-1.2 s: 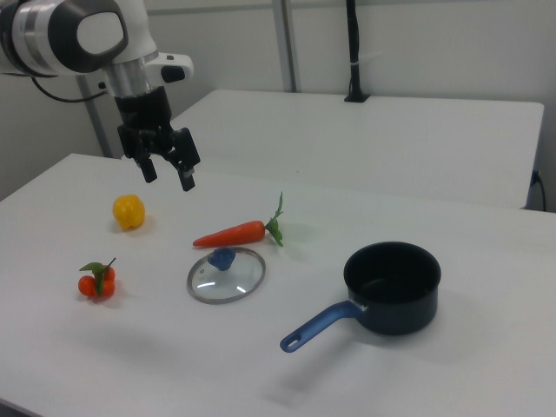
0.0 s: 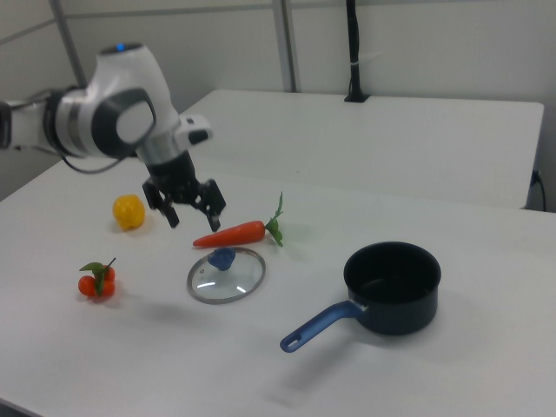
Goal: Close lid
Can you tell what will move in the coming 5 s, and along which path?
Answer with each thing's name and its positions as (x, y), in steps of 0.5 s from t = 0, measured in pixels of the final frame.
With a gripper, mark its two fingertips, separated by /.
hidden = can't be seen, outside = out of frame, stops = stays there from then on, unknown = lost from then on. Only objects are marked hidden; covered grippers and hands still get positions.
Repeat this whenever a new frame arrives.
glass lid with blue knob: (226, 275) (226, 275) (226, 275) (226, 275) (226, 274) (239, 256) (262, 224) (314, 235) (363, 255) (377, 260) (389, 265)
gripper: (216, 228)/(178, 226) (226, 251)/(190, 246) (237, 265)/(203, 259) (237, 264)/(209, 259) (236, 265)/(210, 260) (233, 255)/(212, 250) (253, 215)/(231, 208) (327, 215)/(302, 210) (376, 245)/(351, 237) (392, 250)/(367, 240) (397, 254)/(372, 244)

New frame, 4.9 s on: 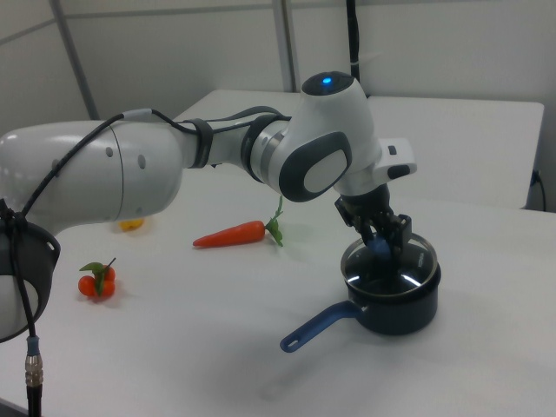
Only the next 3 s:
gripper: (397, 254)/(371, 244) (399, 255)/(374, 245) (397, 260)/(371, 249) (402, 259)/(364, 243) (356, 214)/(321, 201) (240, 186)/(209, 181) (168, 181)/(135, 175)

